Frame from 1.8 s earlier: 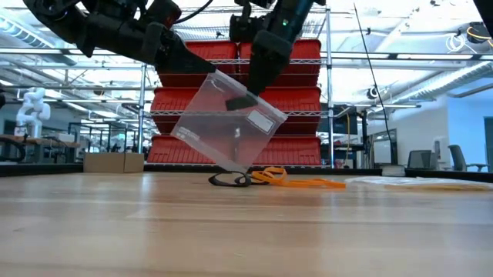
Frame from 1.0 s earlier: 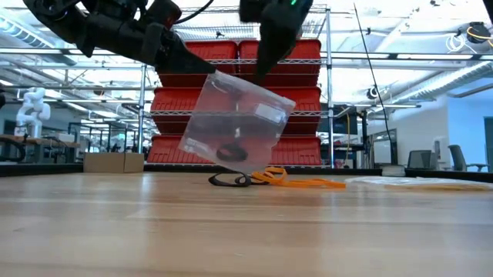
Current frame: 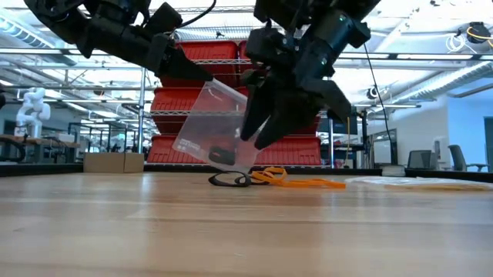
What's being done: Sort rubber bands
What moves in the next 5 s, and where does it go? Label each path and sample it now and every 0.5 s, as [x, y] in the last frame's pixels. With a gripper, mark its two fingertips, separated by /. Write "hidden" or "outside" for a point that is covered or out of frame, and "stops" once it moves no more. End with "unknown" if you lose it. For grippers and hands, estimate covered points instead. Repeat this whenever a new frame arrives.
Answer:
clear zip bag: [226, 127] [225, 128] [225, 128] [224, 128] [220, 129] [217, 129] [213, 128] [217, 128] [222, 129] stops
black rubber band: [222, 155] [221, 156] [220, 157] [219, 157] [214, 157] [211, 156] [204, 156] [210, 160] [216, 163] stops
black rubber band: [230, 180] [228, 180] [228, 149] [229, 98] [231, 86] [233, 95] [232, 100] [232, 105] [236, 107] [237, 111] [235, 136]
robot's right gripper: [255, 146]/[243, 138] [247, 185]/[237, 173] [232, 169]/[232, 168] [235, 67]/[235, 67] [241, 101]/[241, 101] [241, 100]/[241, 100] [232, 102]/[232, 102] [239, 106]/[239, 105] [240, 76]/[240, 77] [247, 91]/[247, 91] [230, 115]/[230, 115]

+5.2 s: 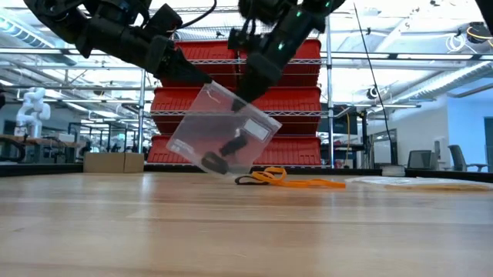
clear zip bag: [223, 129] [223, 129] [226, 126] [227, 124] [229, 122] [232, 123] [235, 123] [239, 124] [230, 124] stops
black rubber band: [215, 163] [215, 163] [218, 162] [222, 160] [226, 158] [228, 159] [230, 160] [232, 161] [222, 158] stops
black rubber band: [233, 145] [233, 153] [237, 152] [243, 150] [248, 148] [250, 149] [252, 150] [253, 152] [244, 153] stops
orange rubber band: [270, 175] [270, 175] [270, 175] [270, 175] [270, 175] [270, 175] [270, 175] [270, 175] [269, 176] [273, 174] [281, 173]
robot's left gripper: [210, 80]/[210, 80] [210, 82]/[210, 82] [212, 77]/[212, 77] [212, 74]/[212, 74] [214, 70]/[214, 70] [219, 62]/[219, 62] [218, 71]/[218, 71] [217, 73]/[217, 73] [212, 72]/[212, 72] stops
robot's right gripper: [234, 109]/[234, 109] [288, 95]/[288, 95] [295, 115]/[296, 116] [285, 110]/[290, 113] [279, 112]/[279, 112] [267, 87]/[267, 87] [282, 86]/[283, 87] [293, 87]/[297, 97] [281, 160]/[287, 166] [279, 168]/[279, 168] [298, 168]/[298, 172]

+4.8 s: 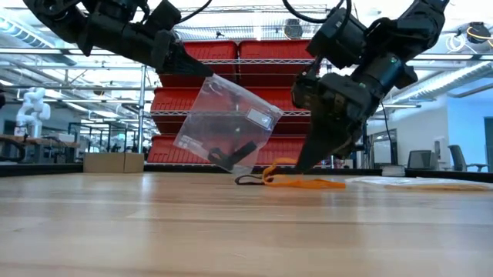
black rubber band: [253, 180] [253, 180] [253, 180] [253, 178] [253, 178] [252, 175] [249, 150] [248, 78] [243, 98] [237, 102] [243, 109]
orange rubber band: [280, 171] [281, 177] [281, 177] [266, 182] stops
robot's right gripper: [296, 170]/[296, 171] [285, 155]/[290, 166] [280, 167]/[285, 171] [258, 160]/[261, 162] [273, 163]/[281, 168] [255, 174]/[266, 181] [258, 134]/[258, 134] [256, 68]/[256, 68] [252, 85]/[252, 85] [240, 88]/[242, 87] [238, 77]/[244, 76]

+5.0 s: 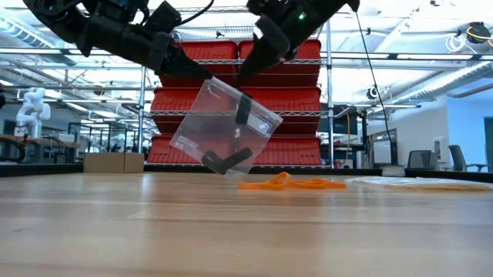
clear zip bag: [226, 126] [226, 126] [219, 134] [212, 141] [206, 149] [204, 157] [202, 166] [210, 163] [235, 143] [246, 116] [250, 118]
black rubber band: [214, 162] [214, 162] [206, 164] [198, 167] [192, 169] [193, 170] [194, 171] [199, 167] [212, 154] [226, 137] [233, 143]
black rubber band: [236, 158] [236, 158] [226, 163] [215, 168] [206, 172] [206, 172] [206, 172] [209, 166] [216, 152] [220, 135] [226, 138]
black rubber band: [243, 109] [244, 111] [235, 130] [225, 150] [218, 166] [217, 168] [216, 170] [218, 164] [224, 145] [213, 124] [219, 128]
robot's left gripper: [211, 76]/[211, 76] [211, 76]/[211, 76] [210, 78]/[210, 78] [201, 88]/[201, 88] [210, 114]/[210, 114] [234, 114]/[238, 111] [227, 113]/[231, 107] [213, 108]/[216, 99] [215, 97]/[214, 88] [227, 86]/[223, 78] [237, 91]/[234, 84]
robot's right gripper: [238, 77]/[244, 76] [256, 92]/[256, 92] [243, 84]/[243, 84] [277, 119]/[277, 119] [282, 135]/[282, 135] [266, 124]/[276, 132] [243, 161]/[262, 174] [244, 172]/[245, 173] [248, 116]/[248, 116] [258, 74]/[258, 74] [261, 75]/[261, 75]

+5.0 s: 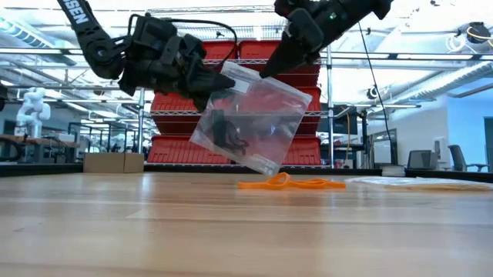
clear zip bag: [250, 118] [254, 121] [258, 124] [262, 127] [262, 128] [258, 130] [257, 131] [258, 131] [244, 147] [244, 167] [245, 172]
black rubber band: [233, 143] [237, 148] [241, 152] [246, 157] [245, 157] [243, 159] [243, 159] [243, 159] [240, 164] [238, 172] [237, 174]
black rubber band: [226, 138] [231, 143] [235, 148] [240, 152] [239, 152] [237, 155] [236, 156] [236, 156] [235, 162] [234, 171] [233, 173]
black rubber band: [219, 128] [223, 133] [227, 137] [231, 142] [230, 143] [228, 145] [228, 145] [229, 145] [228, 157] [227, 171] [227, 173]
robot's left gripper: [237, 91]/[234, 84] [239, 84]/[237, 79] [239, 80]/[239, 80] [240, 85]/[240, 85] [240, 85]/[240, 85] [240, 88]/[240, 88] [241, 88]/[241, 88] [241, 88]/[241, 88] [232, 116]/[232, 116] [221, 123]/[225, 125] [230, 151]/[231, 152]
robot's right gripper: [261, 75]/[261, 75] [267, 83]/[267, 83] [268, 82]/[269, 82] [244, 63]/[247, 67] [241, 81]/[244, 84] [252, 90]/[252, 90] [289, 112]/[289, 112] [312, 120]/[312, 120] [314, 121]/[315, 122] [312, 122]/[314, 123] [309, 130]/[309, 130]

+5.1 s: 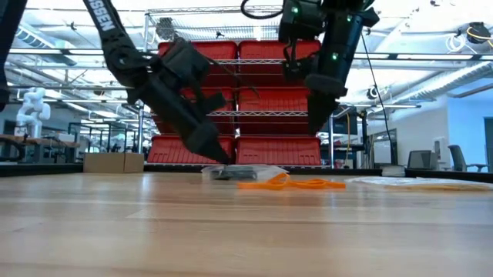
clear zip bag: [245, 172] [221, 173] [198, 173] [167, 172] [129, 172] [126, 172] [126, 172] [125, 175] [119, 175] stops
black rubber band: [237, 174] [217, 175] [197, 176] [164, 176] [128, 176] [126, 175] [126, 175] [123, 176] [114, 177] stops
black rubber band: [233, 173] [213, 174] [193, 175] [160, 175] [122, 175] [120, 175] [120, 175] [118, 176] [109, 177] stops
black rubber band: [227, 173] [207, 174] [186, 175] [153, 175] [114, 175] [112, 175] [112, 175] [109, 176] [99, 177] [95, 178] [95, 178]
robot's left gripper: [228, 160]/[229, 162] [191, 170]/[190, 171] [192, 138]/[192, 138] [188, 177]/[188, 177] [132, 169]/[132, 169] [139, 149]/[139, 149] [118, 161]/[118, 161] [121, 165]/[121, 165] [109, 154]/[109, 154] outside outside

